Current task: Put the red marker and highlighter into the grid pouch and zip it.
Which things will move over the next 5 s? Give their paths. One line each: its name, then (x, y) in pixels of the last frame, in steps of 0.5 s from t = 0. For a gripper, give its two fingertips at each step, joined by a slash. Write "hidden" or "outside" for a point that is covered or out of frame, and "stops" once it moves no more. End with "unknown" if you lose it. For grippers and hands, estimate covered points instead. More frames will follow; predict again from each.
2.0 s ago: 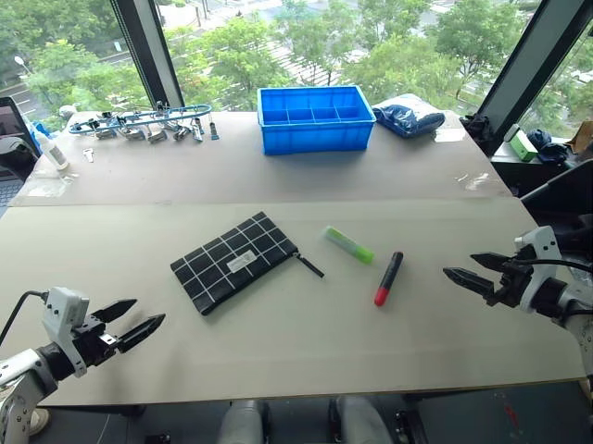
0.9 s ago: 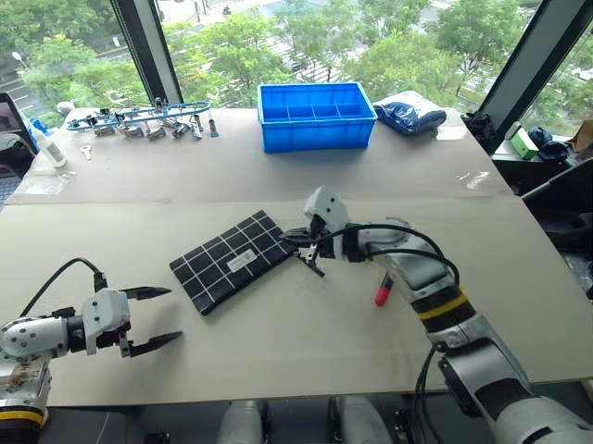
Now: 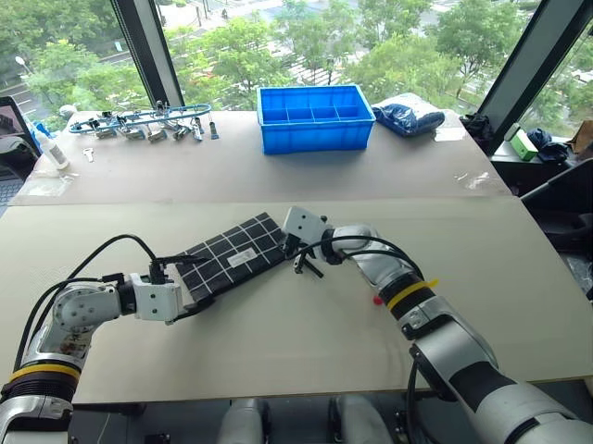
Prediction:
black grid pouch: (236, 261) (236, 261) (240, 258) (242, 257) (258, 234) (258, 236) (258, 237) (262, 237) (269, 238) (271, 237) (274, 238)
left gripper: (209, 259)/(215, 300) (225, 254)/(229, 294) (229, 274)/(232, 294) (236, 282)/(235, 286) (245, 242)/(246, 246) (246, 245)/(247, 249) (247, 247)/(248, 251) (251, 247)/(252, 251) (258, 243)/(259, 247) stops
right gripper: (281, 243)/(277, 247) (281, 243)/(277, 247) (284, 241)/(280, 244) (291, 232)/(284, 240) (346, 225)/(327, 241) (335, 219)/(316, 233) (312, 224)/(308, 228) (313, 227)/(309, 230) (259, 260)/(256, 264) (246, 256)/(243, 260) (324, 248)/(315, 260)

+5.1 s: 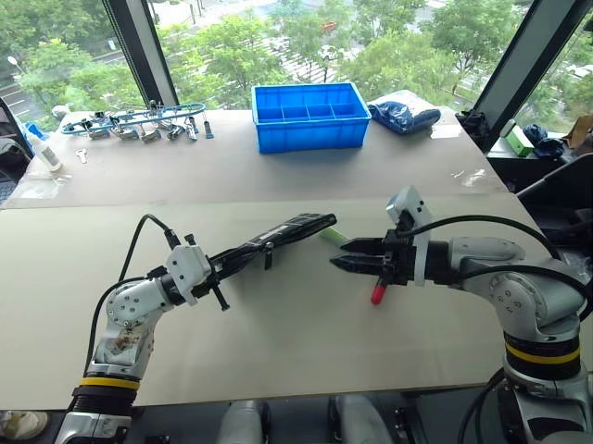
black marker with red cap: (388, 278) (388, 278) (389, 279) (391, 279) (387, 258) (351, 206) (334, 224) (334, 225) (326, 226) (313, 231) hidden
right gripper: (339, 246)/(329, 260) (399, 250)/(379, 254) (399, 265)/(379, 270) (398, 276)/(378, 280) (390, 260)/(382, 267) (361, 200)/(358, 211) (342, 213)/(342, 226) (341, 214)/(341, 226) (330, 218)/(330, 230) (312, 225)/(312, 238) (294, 228)/(296, 247)

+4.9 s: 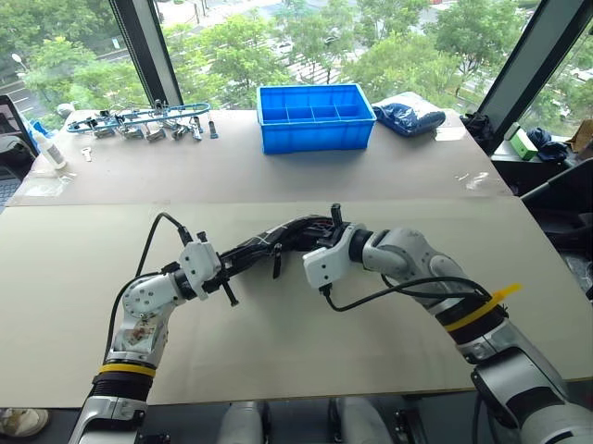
green highlighter: hidden hidden (350, 246) (350, 246) (350, 246) (351, 246) (356, 236) (360, 205) (346, 225) (337, 226) hidden
right gripper: (297, 231)/(297, 244) (323, 219)/(319, 239) (359, 207)/(347, 229) (365, 225)/(351, 241) (361, 234)/(347, 248) (360, 238)/(346, 251) (364, 231)/(354, 243) (371, 197)/(366, 214) (356, 215)/(354, 233) (334, 218)/(334, 236) (307, 226)/(306, 244)

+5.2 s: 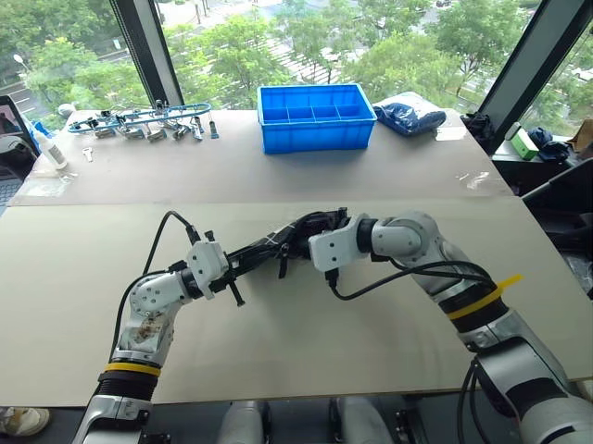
black grid pouch: (289, 240) (290, 236) (290, 240) (292, 239) (293, 238) (297, 240) (306, 243) (312, 250) (311, 260) (302, 270) (301, 270)
left gripper: (277, 245)/(278, 249) (277, 244)/(278, 248) (278, 244)/(279, 248) (279, 243)/(280, 247) (280, 242)/(281, 246) (281, 244)/(282, 247) (284, 246)/(285, 250) (290, 256)/(291, 260) (285, 254)/(288, 271) (227, 251)/(239, 274) (158, 262)/(178, 268)
right gripper: (296, 228)/(296, 247) (331, 249)/(323, 270) (332, 266)/(320, 282) (293, 255)/(282, 266) (280, 253)/(276, 258) (313, 249)/(310, 253) (371, 247)/(368, 251) (416, 233)/(407, 242) (439, 236)/(426, 249) (434, 257)/(422, 272) (436, 262)/(424, 277)

